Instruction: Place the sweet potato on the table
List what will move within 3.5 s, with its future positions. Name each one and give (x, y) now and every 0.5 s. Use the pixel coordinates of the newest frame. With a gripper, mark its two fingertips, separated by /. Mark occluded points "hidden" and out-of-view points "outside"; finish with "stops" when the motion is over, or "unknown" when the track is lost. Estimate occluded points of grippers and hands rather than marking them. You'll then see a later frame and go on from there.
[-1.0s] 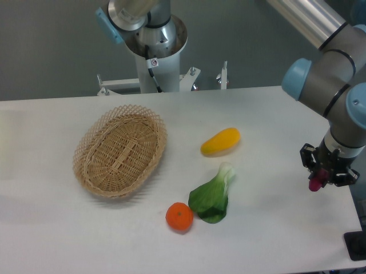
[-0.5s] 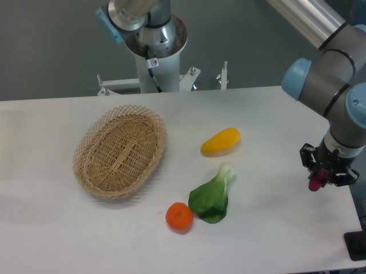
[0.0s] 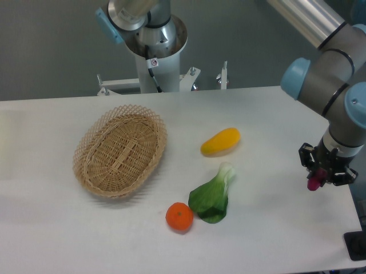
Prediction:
purple sweet potato: (317, 179) (293, 167) (278, 145) (267, 132) (261, 130) stops
gripper: (324, 183)/(311, 176) (298, 170)/(287, 163) (280, 147)/(273, 140) (266, 133)/(261, 124) (270, 135)/(256, 113) (290, 142)/(270, 121) (321, 155)/(294, 134) (342, 166)/(313, 146)

